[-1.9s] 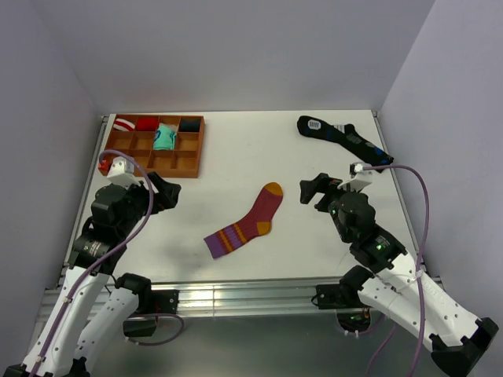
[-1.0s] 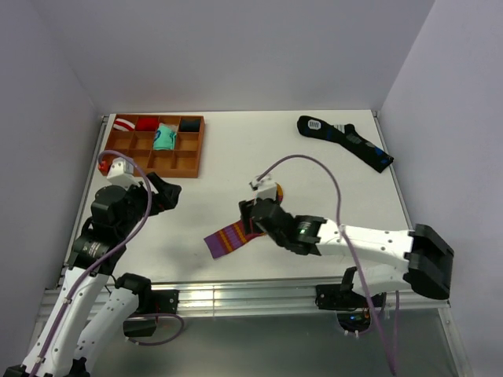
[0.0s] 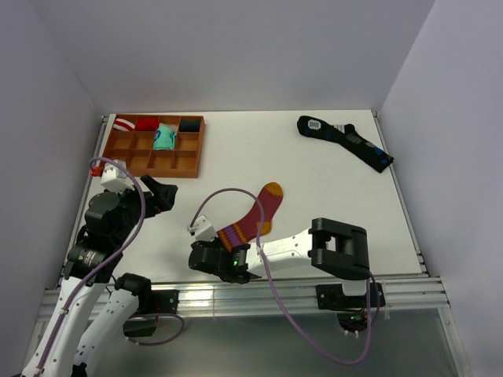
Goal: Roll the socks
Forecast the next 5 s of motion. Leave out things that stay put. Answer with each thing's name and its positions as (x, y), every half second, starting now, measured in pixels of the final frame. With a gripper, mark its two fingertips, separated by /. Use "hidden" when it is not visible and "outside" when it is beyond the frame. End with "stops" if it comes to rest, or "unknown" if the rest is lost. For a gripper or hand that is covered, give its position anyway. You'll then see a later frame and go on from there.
maroon striped sock pair: (248, 223) (248, 223) (248, 223) (248, 223) (247, 225) (241, 224) (239, 224) (244, 217) (250, 210) (252, 208) (254, 206)
robot's left gripper: (151, 192)/(175, 185) (151, 192)/(175, 185) (151, 192)/(175, 185) (151, 192)/(175, 185) (151, 192)/(175, 185) (150, 192)/(174, 185) (158, 195)/(179, 186) (177, 207)/(194, 199) (205, 221)/(223, 216) (218, 231)/(239, 228) (228, 229)/(249, 225)
robot's right gripper: (206, 252)/(213, 247) (208, 253)/(216, 248) (208, 253)/(217, 248) (214, 250)/(216, 248) (217, 252)/(218, 251) (207, 242)/(208, 241) (225, 222)/(225, 222) (231, 207)/(232, 207) (247, 194)/(247, 195) (256, 196)/(256, 197) (257, 196)/(257, 196)

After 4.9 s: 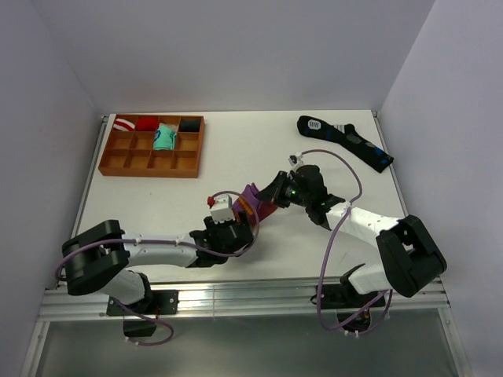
maroon striped sock pair: (254, 207) (255, 205) (261, 203) (263, 202) (261, 206) (260, 209) (261, 210) stops
robot's left gripper: (228, 230)/(250, 226) (225, 233)/(245, 228) (231, 229)/(250, 224) (230, 225)/(245, 220) (222, 224)/(236, 220) (221, 225)/(234, 221) (221, 227)/(233, 223) (221, 227)/(233, 224) (221, 224)/(239, 220) (222, 213)/(242, 209) (230, 209)/(251, 206)
robot's right gripper: (257, 196)/(257, 196) (260, 193)/(261, 193) (261, 191)/(261, 191) (261, 190)/(261, 191) (270, 196)/(271, 197) (282, 211)/(283, 211) (285, 201)/(285, 202) (286, 208)/(287, 208) stops

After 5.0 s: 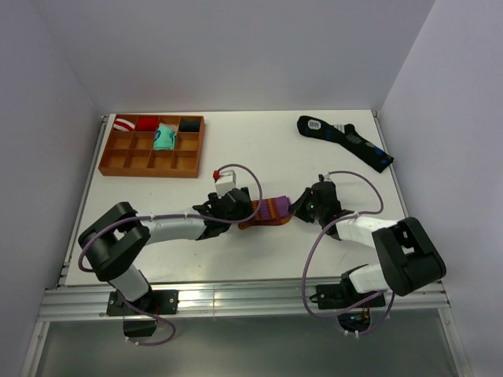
robot's left gripper: (230, 210)/(251, 207) (233, 213)/(253, 210) (237, 210)/(256, 206) (235, 209)/(250, 205) (224, 214)/(238, 209) (218, 217)/(234, 211) (215, 219)/(234, 213) (217, 216)/(237, 211) (219, 214)/(239, 209) (220, 214)/(240, 209) (222, 206)/(244, 202)
robot's right gripper: (289, 209)/(289, 209) (289, 212)/(290, 213) (287, 214)/(288, 214) (285, 211)/(285, 211) (279, 206)/(282, 208) (279, 205)/(289, 209) (271, 201)/(279, 203) (268, 204)/(276, 205) (272, 205)/(272, 205) (277, 205)/(277, 205) (278, 205)/(278, 205)

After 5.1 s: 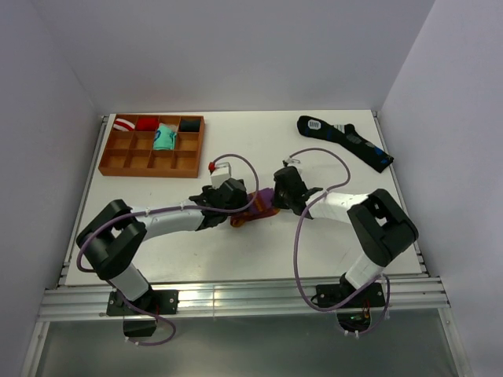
maroon striped sock pair: (255, 207) (247, 202) (242, 200) (241, 207) (243, 214) stops
robot's left gripper: (223, 205)/(244, 201) (213, 206)/(234, 202) (217, 203)/(225, 202) (222, 218)/(224, 217) (237, 238)/(247, 234) (227, 227)/(239, 221) (211, 212)/(219, 207) (216, 208)/(220, 206) (223, 205)/(226, 204) (229, 207)/(233, 205) (218, 203)/(227, 199)
robot's right gripper: (274, 201)/(274, 201) (262, 193)/(263, 193) (257, 192)/(257, 191) (252, 192)/(253, 192) (241, 195)/(243, 194) (241, 193)/(253, 188) (260, 190)/(261, 190) (264, 201)/(264, 201) (259, 202)/(259, 202) (253, 202)/(253, 202) (261, 203)/(266, 203)

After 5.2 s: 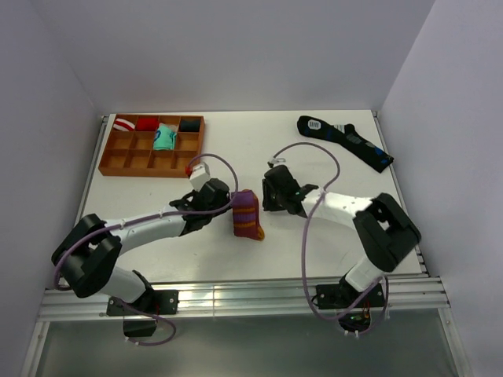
maroon striped sock pair: (247, 214) (247, 214) (247, 214) (246, 214) (245, 215) (243, 217) (241, 220) stops
robot's left gripper: (220, 203)/(229, 199) (238, 200)/(247, 198) (250, 201)/(257, 200) (253, 202)/(259, 202) (253, 204)/(259, 203) (250, 209)/(257, 209) (247, 214)/(254, 214) stops
robot's right gripper: (264, 205)/(270, 204) (258, 225)/(269, 222) (251, 228)/(264, 223) (241, 239)/(253, 229) (239, 233)/(252, 222) (235, 240)/(247, 228) (236, 252)/(248, 240) (237, 247)/(250, 235) (228, 250)/(242, 235) (228, 251)/(241, 235) (229, 247)/(241, 235)

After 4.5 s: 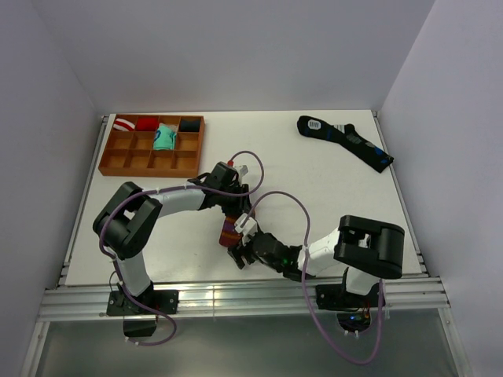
robot's left gripper: (245, 217)/(253, 217) (245, 217)/(253, 217) (245, 217)/(253, 217) (245, 217)/(253, 216) (245, 217)/(253, 217) (245, 217)/(253, 217) (245, 217)/(253, 216) (245, 217)/(253, 216) (242, 214)/(250, 213) (228, 200)/(239, 200) (219, 206)/(228, 205)
robot's right gripper: (228, 251)/(242, 235) (230, 246)/(240, 235) (239, 241)/(244, 237) (241, 247)/(255, 235) (227, 249)/(240, 234) (230, 249)/(241, 235) (233, 245)/(242, 235) (238, 244)/(244, 239) (242, 241)/(249, 238) (240, 244)/(247, 241) (247, 239)/(258, 232)

